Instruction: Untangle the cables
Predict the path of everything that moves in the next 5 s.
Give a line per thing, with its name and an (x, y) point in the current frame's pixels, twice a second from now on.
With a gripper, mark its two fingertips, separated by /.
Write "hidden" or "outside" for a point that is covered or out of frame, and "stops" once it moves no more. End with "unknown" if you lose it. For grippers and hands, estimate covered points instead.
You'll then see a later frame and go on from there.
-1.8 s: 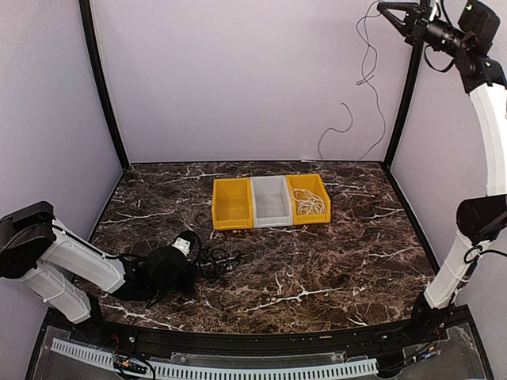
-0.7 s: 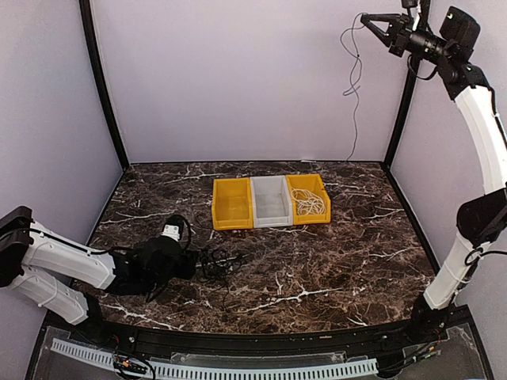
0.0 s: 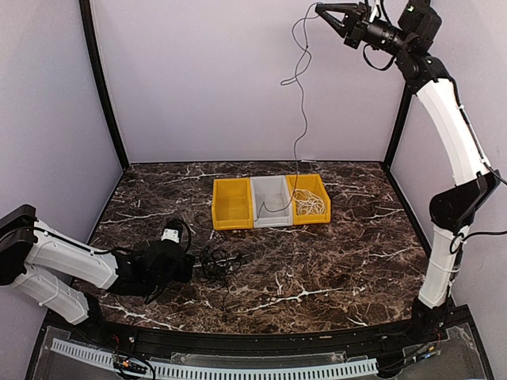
long grey cable: (296, 107) (277, 129) (271, 175) (269, 194) (260, 192) (260, 192) (270, 199) (272, 202) stops
robot's left gripper: (179, 256)/(194, 258) (180, 255)/(195, 257) (176, 260)/(190, 262) (171, 264)/(186, 265) (169, 266)/(183, 266) (169, 266)/(184, 267) (171, 268)/(185, 269) (174, 266)/(189, 268) (169, 260)/(184, 261) (168, 232)/(188, 229) (201, 232)/(216, 233)
robot's right gripper: (317, 9)/(317, 9) (290, 43)/(290, 42) (271, 128)/(271, 127) (258, 163)/(258, 163) (245, 153)/(245, 153) (250, 145)/(250, 144) (280, 167)/(280, 167) (269, 182)/(269, 182) (272, 200)/(272, 200) (269, 199)/(276, 187) (261, 188)/(266, 177)

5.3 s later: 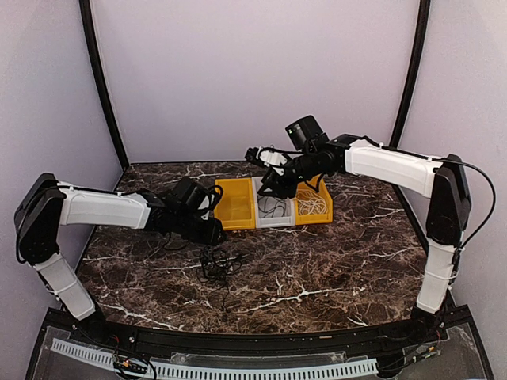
short grey cable: (217, 262) (209, 210) (197, 162) (194, 153) (187, 142) (147, 95) (148, 88) (191, 132) (235, 162) (260, 179) (272, 173)
thin black cable: (219, 264) (219, 257) (214, 246) (213, 249) (216, 253) (224, 258) (225, 264) (223, 268) stops
tangled black cable: (219, 264) (218, 255) (211, 238) (208, 240) (211, 244) (221, 255) (224, 264) (222, 268) stops
robot's left gripper: (214, 236)/(224, 238) (215, 229)/(215, 229) (190, 138)/(191, 138) (191, 136)/(191, 135) (179, 124)/(179, 124) (127, 45)/(127, 45) (136, 55)/(136, 54) (195, 118)/(196, 118) (243, 147)/(243, 147) (272, 166)/(272, 166) (279, 161)/(279, 161)
robot's right gripper: (260, 194)/(263, 183) (258, 199)/(262, 189) (246, 200)/(249, 188) (208, 215)/(209, 196) (192, 221)/(193, 219) (219, 262)/(219, 261) (224, 264)/(226, 256) (253, 232)/(258, 208) (326, 194)/(340, 180) (335, 192)/(349, 178) (335, 192)/(349, 178)

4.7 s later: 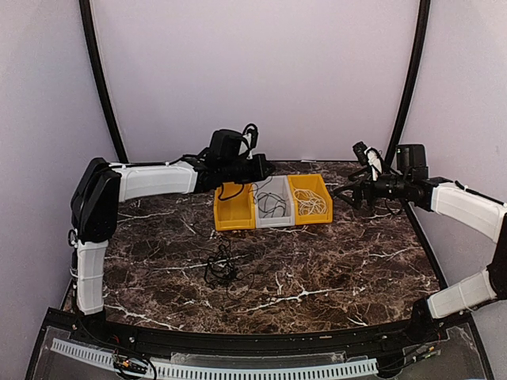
short grey cable: (265, 184) (277, 166) (268, 181) (270, 193) (271, 201) stops
thin black cable: (223, 268) (223, 268) (223, 268) (223, 268) (223, 268) (223, 268) (223, 268) (223, 268) (221, 260) (216, 244) (212, 228)
robot's left gripper: (273, 169)/(273, 169) (279, 153)/(280, 152) (272, 164)/(272, 164) (268, 187)/(268, 187) (267, 195)/(273, 193) (249, 180)/(263, 178) (189, 232)/(203, 225) (193, 238)/(200, 232) (204, 225)/(204, 225) (191, 188)/(192, 188) (189, 168)/(189, 168)
robot's right gripper: (335, 192)/(349, 178) (335, 192)/(349, 178) (334, 195)/(348, 180) (334, 197)/(346, 182) (333, 198)/(345, 183) (334, 198)/(347, 185) (324, 208)/(336, 192) (322, 211)/(333, 194) (321, 211)/(331, 194) (285, 199)/(290, 182) (222, 200)/(228, 186)

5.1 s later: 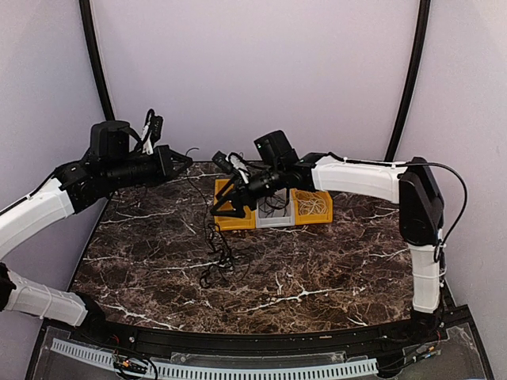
thin black cable: (211, 223) (184, 175) (157, 127) (156, 106) (194, 130) (212, 135) (215, 135) (218, 137) (223, 141) (226, 160) (231, 182)
tangled black cable: (219, 258) (215, 258) (211, 258) (208, 258) stops
robot's left gripper: (191, 162)/(192, 162) (188, 130)/(188, 130) (133, 17)/(133, 16) outside (170, 47)/(170, 47) (208, 62)/(208, 62) (208, 52)/(208, 52) (200, 39)/(201, 39) (218, 68)/(219, 68) (225, 108)/(225, 108) (227, 132)/(227, 132)
robot's right gripper: (212, 213)/(218, 199) (198, 241)/(199, 240) (206, 257)/(207, 256) (210, 259)/(211, 258) (253, 221)/(249, 210) (309, 225)/(309, 213) (308, 227)/(309, 214) stops

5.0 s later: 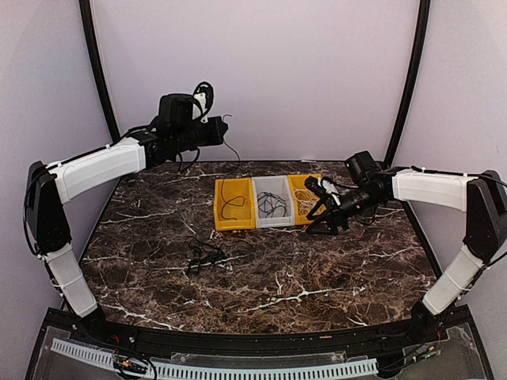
thin black cable: (231, 180) (233, 206) (234, 209) (236, 206) (236, 206) (236, 206) (234, 206) stops
robot's left gripper: (226, 128)/(227, 128) (232, 182)/(232, 182) (237, 201)/(240, 201) (223, 190)/(238, 189) (229, 183)/(243, 182) (238, 199)/(246, 198) (241, 201)/(242, 201) (230, 199)/(230, 199) (228, 199)/(238, 197) (205, 174)/(221, 171) (184, 191)/(199, 191)
robot's right gripper: (308, 231)/(309, 218) (308, 232)/(309, 219) (308, 235)/(309, 222) (295, 241)/(297, 226) (277, 243)/(279, 228) (283, 249)/(285, 233) (284, 251)/(286, 235) (285, 252)/(286, 236) (269, 249)/(271, 234) (244, 250)/(248, 235) (244, 239)/(244, 239)

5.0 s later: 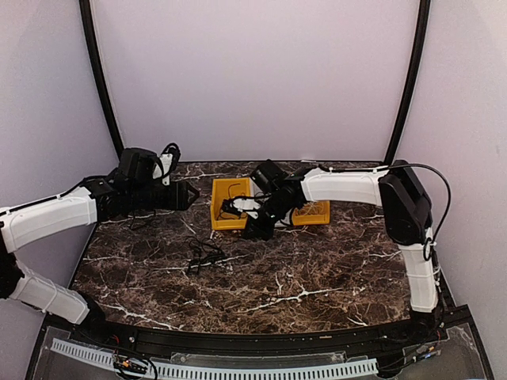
tangled black cable: (206, 256) (226, 232) (228, 220) (265, 206) (297, 195) (291, 198) (292, 184) (280, 183) (261, 225) (239, 259) (239, 259)
robot's left gripper: (185, 194)/(199, 195) (220, 204)/(229, 212) (245, 219)/(248, 221) (237, 244)/(238, 245) (217, 262)/(223, 264) (281, 222)/(293, 232) (294, 239)/(295, 239) (239, 265)/(239, 265) (226, 259)/(226, 260) (231, 259)/(232, 259) (231, 260)/(231, 260)
robot's right gripper: (245, 237)/(245, 237) (236, 182)/(236, 182) (244, 162)/(244, 162) (311, 58)/(311, 58) (335, 49)/(335, 49) (322, 67)/(322, 66) (336, 24)/(336, 24) outside (344, 164)/(344, 163) (298, 247)/(298, 231) (269, 250)/(270, 240)

